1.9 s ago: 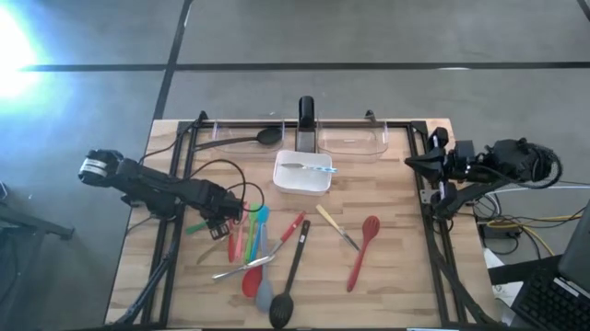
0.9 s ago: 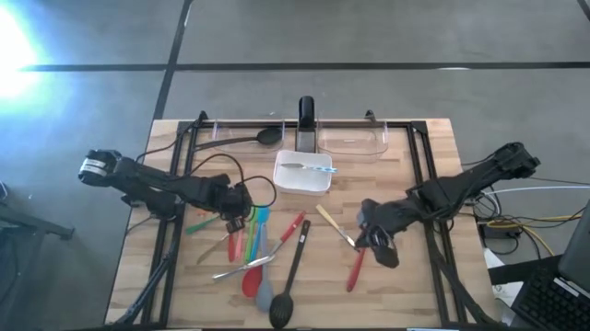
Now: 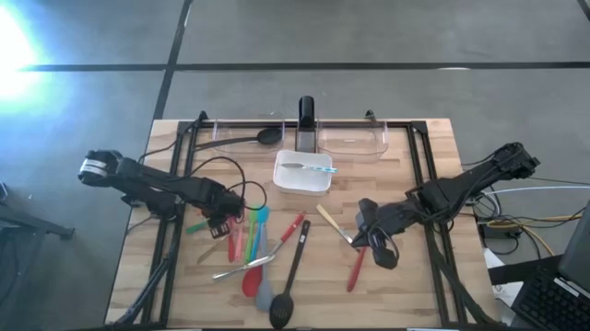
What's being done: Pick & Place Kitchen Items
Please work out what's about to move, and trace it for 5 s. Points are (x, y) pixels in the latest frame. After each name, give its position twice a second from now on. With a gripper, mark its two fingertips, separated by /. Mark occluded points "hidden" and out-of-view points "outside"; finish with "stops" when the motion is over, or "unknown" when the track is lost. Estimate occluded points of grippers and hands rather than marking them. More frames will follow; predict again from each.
green-handled gold knife: (210, 221) (210, 221) (212, 218) (219, 212) (243, 196) (283, 172) (301, 164) (309, 165) (323, 161) (324, 173) (324, 173)
robot's left gripper: (216, 211)/(218, 218) (214, 214)/(216, 221) (215, 216)/(216, 218) (219, 215)/(220, 217) (241, 194)/(241, 196) (286, 164)/(286, 167) (302, 158)/(302, 160) (309, 161)/(309, 163) (327, 162)/(326, 165) (327, 176)/(326, 178) (327, 176)/(326, 179)
robot's right gripper: (353, 247)/(353, 245) (351, 244)/(351, 243) (351, 243)/(351, 242) (351, 243)/(351, 242) (353, 234)/(353, 232) (358, 220)/(357, 219) (359, 220)/(359, 219) (358, 218)/(358, 217) (353, 185)/(354, 184) (341, 187)/(344, 181) (325, 186)/(328, 177)

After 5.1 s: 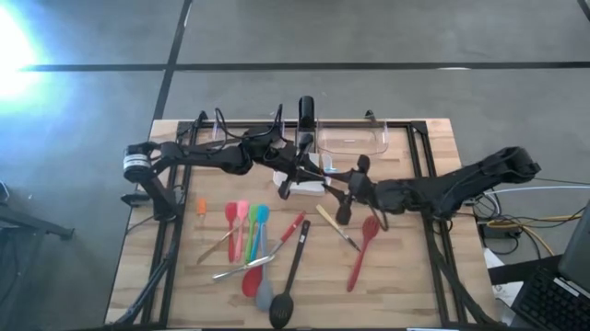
green-handled gold knife: (324, 173) (324, 173) (348, 154) (327, 150) (326, 161) (320, 165) (321, 167) (318, 169) (306, 177) stops
robot's left gripper: (327, 177)/(326, 179) (327, 177)/(326, 179) (309, 174)/(306, 185) (280, 160)/(282, 171) (272, 160)/(275, 170) (272, 160)/(275, 171) (272, 161)/(275, 171) (272, 161)/(275, 171) (272, 161)/(275, 171) (272, 161)/(274, 171) (270, 167)/(273, 176)
robot's right gripper: (322, 185)/(325, 176) (321, 180)/(322, 178) (349, 159)/(350, 157) (340, 156)/(341, 155) (340, 170)/(340, 169) (323, 169)/(323, 168) (331, 173)/(332, 172) (326, 172)/(328, 169) (324, 174)/(326, 168) (332, 174)/(333, 171) (355, 185)/(356, 183)

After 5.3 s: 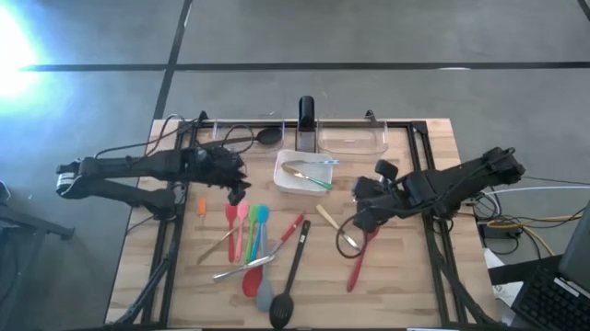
orange spatula with clear handle: (200, 219) (200, 219) (200, 219) (200, 219) (200, 219) (200, 219) (202, 218) (209, 217) (223, 216) stops
robot's left gripper: (243, 176)/(248, 184) (207, 188)/(216, 193) (196, 200)/(206, 205) (196, 205)/(205, 210) (195, 210)/(203, 215) (193, 213)/(200, 218) (198, 214)/(202, 218) (206, 214)/(210, 218) (234, 205)/(237, 209) (227, 203)/(232, 209) (233, 196)/(235, 208)

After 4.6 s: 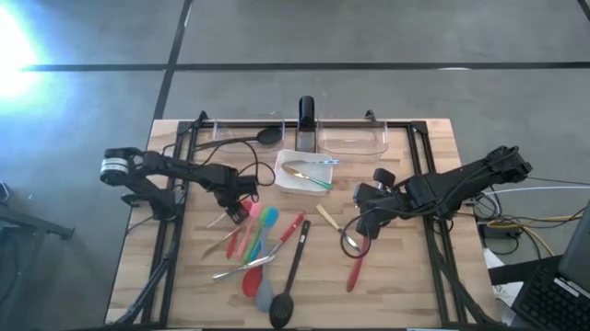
orange spatula with clear handle: (224, 214) (224, 214) (224, 214) (225, 214) (224, 211) (224, 207) (232, 195) (245, 179) (263, 162) (286, 154) (299, 160)
robot's left gripper: (227, 202)/(232, 210) (234, 195)/(236, 208) (240, 189)/(239, 205) (235, 194)/(234, 209) (232, 199)/(231, 209) (232, 203)/(232, 204) (235, 195)/(235, 196) (243, 178)/(243, 179) (272, 153)/(273, 155) (299, 152)/(299, 153) (317, 159)/(318, 160)
robot's right gripper: (358, 203)/(359, 201) (358, 203)/(358, 201) (357, 203)/(358, 201) (357, 203)/(358, 201) (357, 203)/(358, 201) (357, 203)/(358, 201) (357, 203)/(357, 201) (356, 203)/(357, 201) (334, 195)/(334, 193) (319, 183)/(321, 179) (316, 178)/(320, 170)

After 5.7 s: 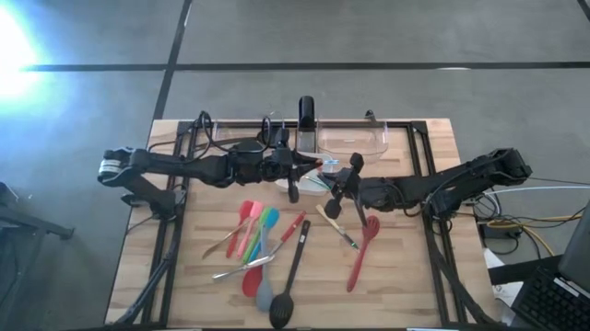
orange spatula with clear handle: (316, 169) (337, 147) (358, 125) (362, 119) (355, 124) (351, 132) (348, 139) (347, 144) stops
robot's left gripper: (322, 161)/(322, 163) (303, 140)/(314, 158) (300, 143)/(311, 161) (296, 147)/(306, 165) (295, 148)/(305, 167) (294, 149)/(303, 168) (294, 149)/(303, 168) (294, 149)/(303, 168) (294, 148)/(304, 167) (283, 155)/(291, 174) (258, 179)/(264, 197)
robot's right gripper: (318, 175)/(318, 174) (346, 153)/(346, 153) (369, 131)/(370, 130) (362, 128)/(362, 128) (357, 133)/(358, 132) (352, 140)/(352, 140) (351, 143)/(352, 143) (351, 144)/(352, 141) (356, 129)/(358, 125) (364, 138)/(365, 135) (374, 176)/(375, 174)

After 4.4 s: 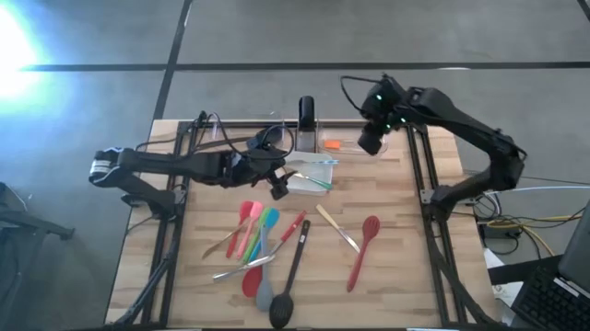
robot's left gripper: (286, 152)/(295, 171) (264, 173)/(270, 192) (235, 187)/(244, 204) (224, 202)/(231, 220) (218, 213)/(226, 230) (228, 217)/(234, 234) (241, 211)/(246, 229) (244, 207)/(249, 225) stops
robot's right gripper: (362, 133)/(364, 129) (372, 168)/(373, 166) (376, 196)/(377, 193) (371, 197)/(371, 195) (368, 196)/(368, 194) (367, 196)/(367, 194) (367, 225)/(367, 223) (368, 239)/(366, 233) (371, 246)/(366, 237) (369, 251)/(365, 243) (373, 248)/(371, 245)

